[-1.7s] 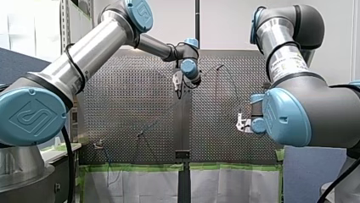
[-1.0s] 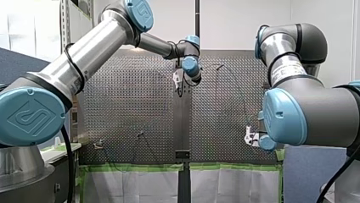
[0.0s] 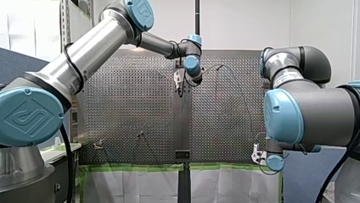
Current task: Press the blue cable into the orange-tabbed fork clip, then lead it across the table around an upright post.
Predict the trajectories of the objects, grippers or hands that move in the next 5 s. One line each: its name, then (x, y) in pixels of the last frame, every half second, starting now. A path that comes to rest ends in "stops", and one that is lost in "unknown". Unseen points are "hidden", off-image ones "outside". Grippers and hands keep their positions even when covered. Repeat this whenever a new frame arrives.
robot's left gripper: (198, 79) (198, 81) (197, 84) (194, 84) (191, 81) (193, 66) (201, 48) (215, 54) (213, 61) (213, 64) (218, 61)

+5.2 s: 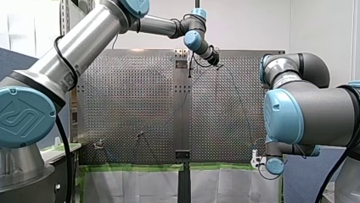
robot's left gripper: (217, 61) (213, 63) (208, 64) (207, 64) (207, 60) (203, 48) (198, 37) (193, 25) (190, 21) (190, 31) (190, 42)

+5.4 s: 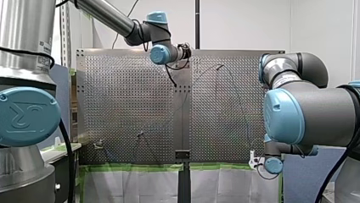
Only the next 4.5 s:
robot's left gripper: (188, 51) (177, 63) (166, 76) (161, 105) (153, 120) (151, 122) stops

